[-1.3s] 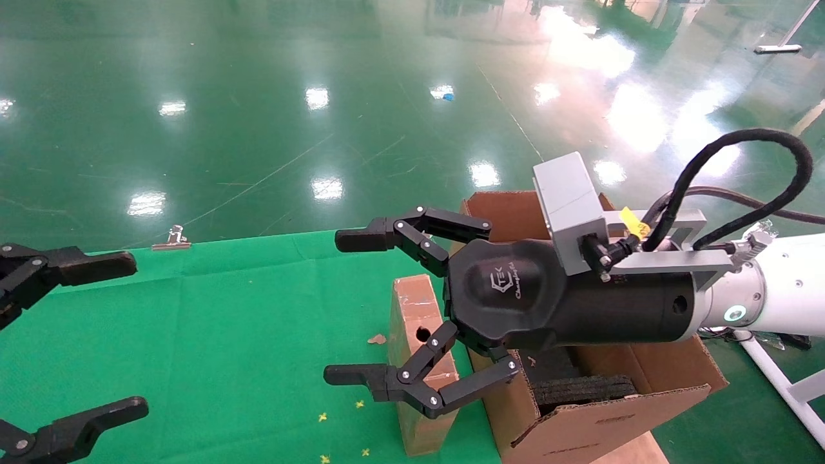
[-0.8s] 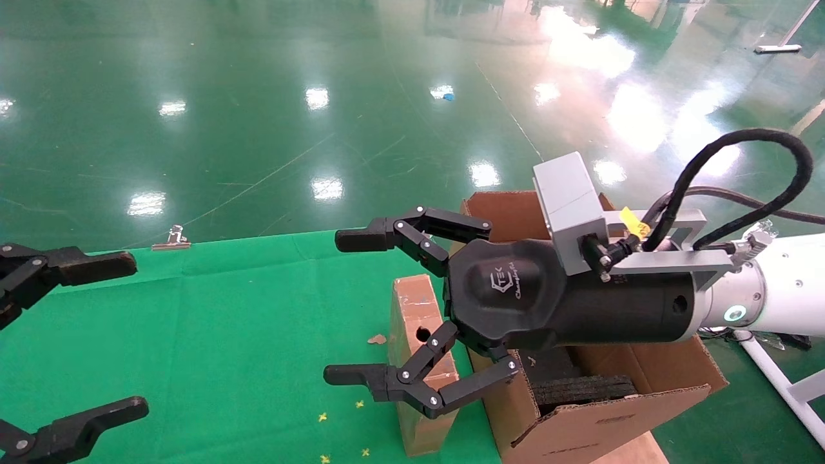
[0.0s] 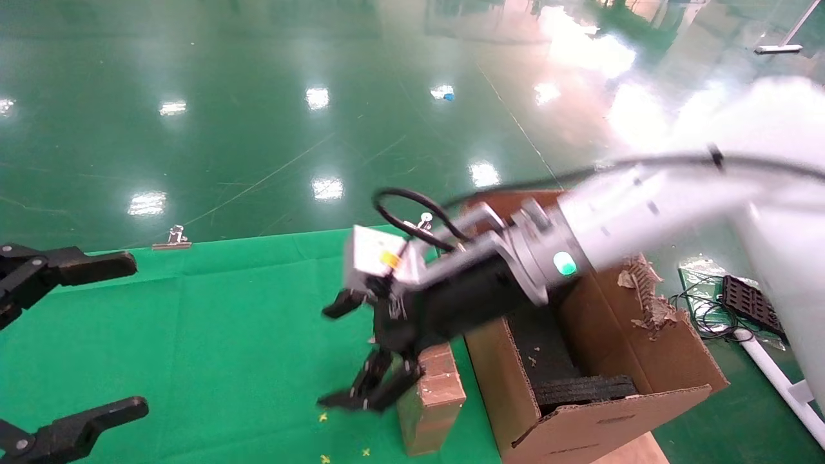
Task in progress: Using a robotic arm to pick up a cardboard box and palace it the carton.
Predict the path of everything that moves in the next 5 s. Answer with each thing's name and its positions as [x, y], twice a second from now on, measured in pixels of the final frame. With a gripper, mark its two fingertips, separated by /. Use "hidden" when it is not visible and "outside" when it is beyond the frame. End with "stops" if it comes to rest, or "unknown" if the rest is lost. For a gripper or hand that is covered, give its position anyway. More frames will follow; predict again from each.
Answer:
small brown cardboard box: [424, 365] [424, 365] [424, 365] [424, 365] [424, 365] [426, 365] [430, 364] [452, 354] [524, 306] [597, 259] [632, 269]
robot's left gripper: outside/[29, 326] outside/[29, 326] outside/[29, 326] outside/[29, 326] outside/[29, 326] outside/[29, 326] [42, 463]/[36, 330] [62, 428]/[57, 347] [71, 397]/[69, 369] [72, 386]/[71, 379] [72, 395]/[70, 371]
robot's right gripper: [323, 413]/[323, 337] [393, 383]/[383, 317] [430, 388]/[420, 324] [410, 338]/[438, 297] [409, 353]/[446, 324] [409, 367]/[446, 336] [419, 377]/[451, 348] [426, 340]/[445, 323] [503, 165]/[512, 160] [611, 204]/[621, 202] [636, 265]/[646, 264]

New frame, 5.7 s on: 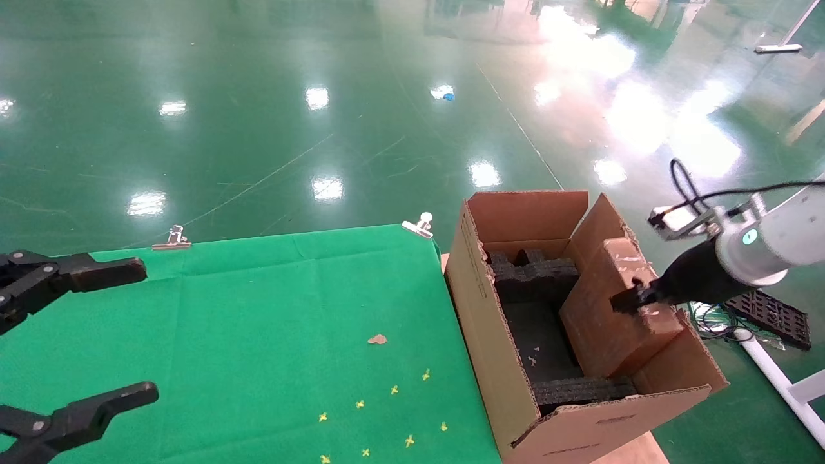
small brown cardboard box: [619, 312] [605, 324] [603, 324] [589, 340] [580, 352] stops
robot's left gripper: [55, 443]/[49, 339] outside/[34, 328] outside/[29, 326] stops
robot's right gripper: [625, 312]/[634, 311] [608, 332]/[616, 331] [604, 326]/[614, 325] [599, 316]/[619, 313] [590, 213]/[625, 203] [596, 119]/[639, 100] [500, 158]/[533, 134] [410, 219]/[435, 182] [355, 282]/[371, 223] [341, 359]/[347, 263] [346, 385]/[348, 275]

